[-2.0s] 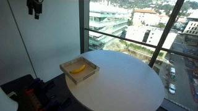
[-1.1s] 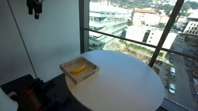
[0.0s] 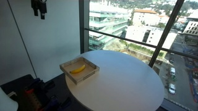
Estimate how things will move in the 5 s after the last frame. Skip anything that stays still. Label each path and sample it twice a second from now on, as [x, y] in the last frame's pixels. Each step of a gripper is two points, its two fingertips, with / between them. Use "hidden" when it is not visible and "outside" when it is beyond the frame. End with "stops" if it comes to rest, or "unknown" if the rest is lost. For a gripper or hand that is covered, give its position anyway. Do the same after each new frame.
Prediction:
gripper: [42, 19]/[37, 16] [47, 19]/[41, 16] [51, 20]/[46, 17] [56, 21]/[51, 18] [59, 23]/[54, 20] [61, 26]/[57, 23] [65, 28]/[61, 25] [69, 33]/[64, 30] [71, 37]/[67, 34] [73, 40]/[69, 37] [75, 44]/[71, 40]

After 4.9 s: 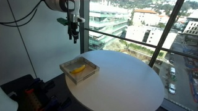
gripper: [75, 43]/[71, 40] [78, 47]/[74, 44] [79, 49]/[75, 46] [79, 51]/[75, 47] [79, 50]/[75, 47] [79, 51]/[75, 48] [80, 52]/[76, 49] [80, 54]/[76, 51] [81, 57]/[77, 53] [81, 59]/[77, 55] [81, 60]/[77, 57]

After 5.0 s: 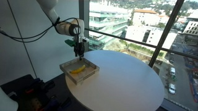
gripper: [81, 60]/[77, 57] [81, 62]/[77, 59] [80, 65]/[76, 61] [80, 67]/[76, 63] [80, 68]/[76, 64] [80, 68]/[76, 65] [80, 68]/[76, 65] [80, 70]/[77, 66] [80, 71]/[77, 68] stops

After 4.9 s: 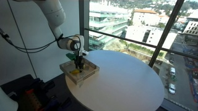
yellow banana: [78, 70] [78, 70] [79, 71] [78, 70] [78, 70] [77, 69] [76, 68] [76, 67] [76, 65] [78, 63] [81, 60]
gripper: [81, 72]/[77, 69] [80, 73]/[78, 71] [80, 72]/[78, 71] [79, 72]/[78, 71] [78, 72]/[77, 71] [77, 71]/[76, 70] [77, 70]/[76, 69] [76, 69]/[74, 68] [76, 67]/[74, 66] [78, 64]/[77, 63] [82, 62]/[81, 61]

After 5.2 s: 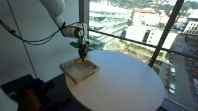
yellow banana: [82, 60] [82, 59] [83, 61] [84, 62] [83, 62] [83, 62] [83, 62] [83, 62] [84, 61] [85, 57] [84, 54]
gripper: [83, 61]/[81, 60] [83, 60]/[82, 59] [84, 62]/[82, 61] [84, 63]/[83, 62] [84, 64]/[82, 62] [84, 64]/[82, 62] [84, 64]/[82, 62] [84, 64]/[82, 63] [84, 63]/[83, 61] [85, 58]/[84, 57] [85, 56]/[83, 55]

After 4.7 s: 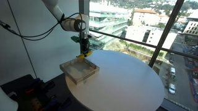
yellow banana: [85, 55] [84, 53] [84, 53] [85, 54] [87, 55] [89, 57] [92, 59] [95, 61] [99, 63] [101, 65] [100, 68]
gripper: [85, 57]/[84, 55] [84, 55]/[83, 54] [84, 55]/[83, 53] [85, 56]/[84, 54] [86, 57]/[85, 55] [88, 59]/[87, 57] [91, 61]/[90, 59] [94, 63]/[93, 61] [97, 66]/[96, 63] [99, 68]/[98, 65] [98, 71]/[98, 68]

